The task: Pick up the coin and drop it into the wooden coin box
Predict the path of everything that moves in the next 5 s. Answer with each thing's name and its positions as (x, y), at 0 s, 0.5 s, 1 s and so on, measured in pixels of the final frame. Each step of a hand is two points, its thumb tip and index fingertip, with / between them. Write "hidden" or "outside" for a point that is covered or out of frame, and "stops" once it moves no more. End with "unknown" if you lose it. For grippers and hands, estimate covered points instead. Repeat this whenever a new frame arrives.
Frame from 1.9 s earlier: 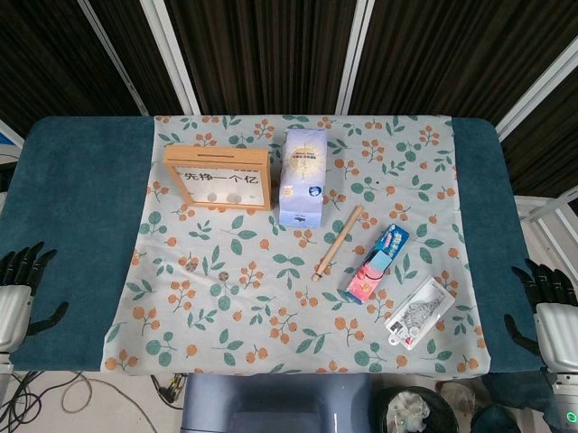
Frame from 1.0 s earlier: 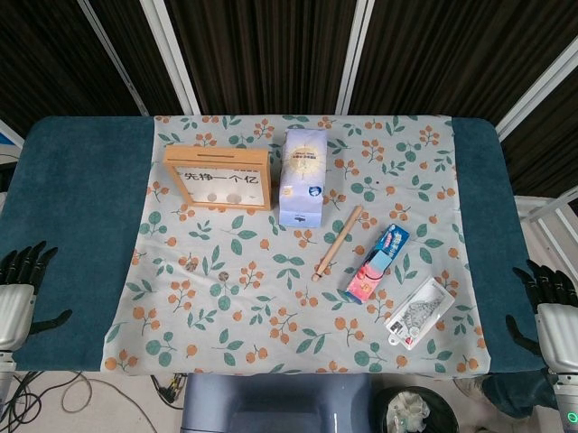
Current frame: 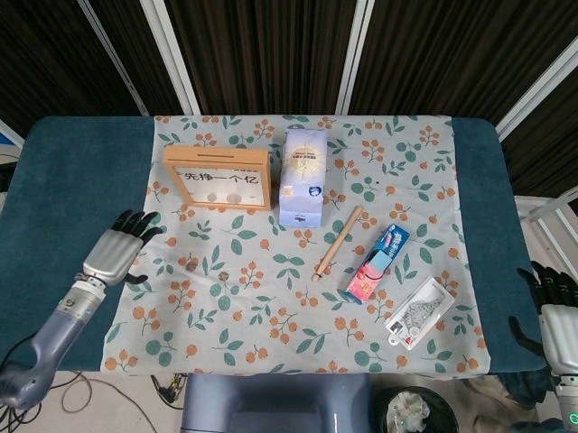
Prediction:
left robot hand: (146, 277)/(163, 231) (158, 283)/(173, 250) (168, 284)/(182, 258) (175, 283)/(189, 263) (178, 282)/(190, 263) (179, 282)/(191, 265) (181, 281)/(191, 268) (183, 280)/(191, 270) (183, 277)/(190, 271) (183, 274)/(187, 270) (183, 267)/(185, 263)

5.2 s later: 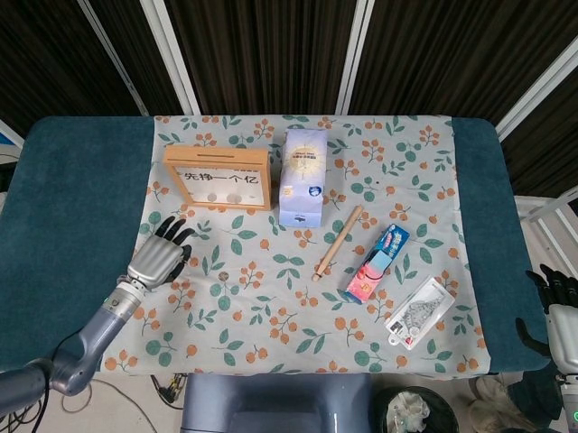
left robot hand: (183, 263)/(185, 259) (172, 218)/(174, 214) (175, 165)/(177, 160) (197, 133)/(199, 128) (212, 139)/(213, 135) (220, 146)/(222, 142) (222, 150)/(224, 145) (224, 153)/(226, 148) stops
right robot hand: (518, 318)/(527, 272) (518, 318)/(527, 271) (517, 317)/(528, 270) (519, 315)/(531, 268) (521, 315)/(533, 268) (523, 314)/(536, 267) stops

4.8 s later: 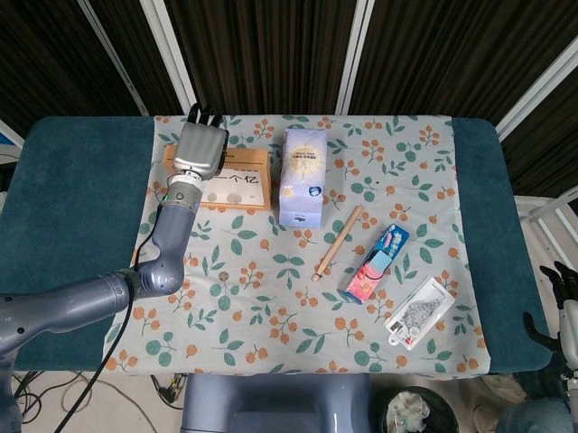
left robot hand: (223, 155)/(225, 150) (224, 159)/(227, 149) (233, 153)/(236, 144) (165, 199)/(168, 181) (171, 269)/(180, 248) (202, 288)/(213, 270) (210, 285)/(222, 269) (211, 287)/(224, 272) (213, 288)/(225, 273) stops

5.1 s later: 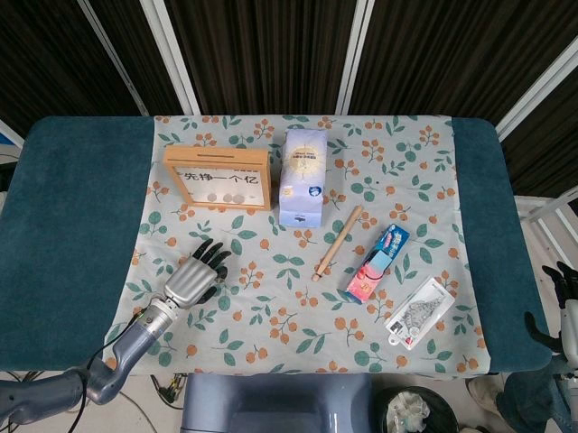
left robot hand: (215, 288)/(223, 278) (213, 286)/(221, 279) (213, 285)/(220, 279) (212, 287)/(214, 282) (213, 283)/(215, 278) (216, 238)/(217, 234) (213, 180)/(213, 175) (212, 146)/(212, 141) (216, 149)/(216, 144) (215, 147)/(215, 143) (215, 153)/(215, 149)

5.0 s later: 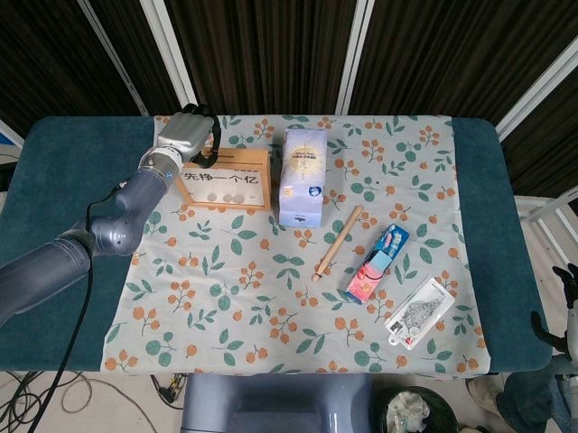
left robot hand: (215, 153)/(215, 149) (220, 154)/(220, 151) (222, 150)/(223, 146) (223, 148)/(225, 143) (224, 145)/(226, 140) (224, 148)/(227, 143) stops

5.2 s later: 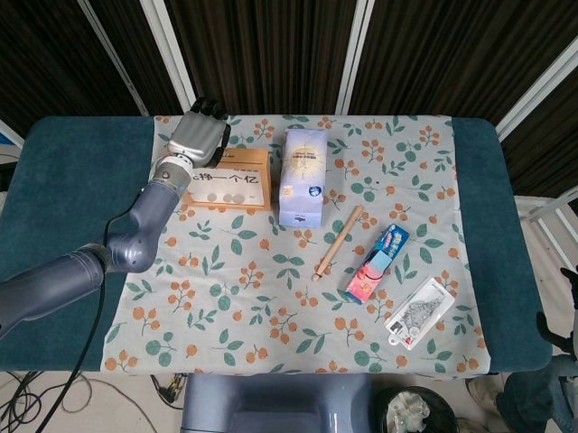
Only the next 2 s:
left robot hand: (221, 149)/(224, 145) (221, 148)/(226, 140) (180, 150)/(189, 124) (119, 201)/(125, 163) (73, 265)/(76, 226)
right robot hand: (539, 313)/(561, 269) (539, 312)/(561, 268) (536, 312)/(556, 267) (518, 312)/(529, 266) (498, 313)/(497, 265)

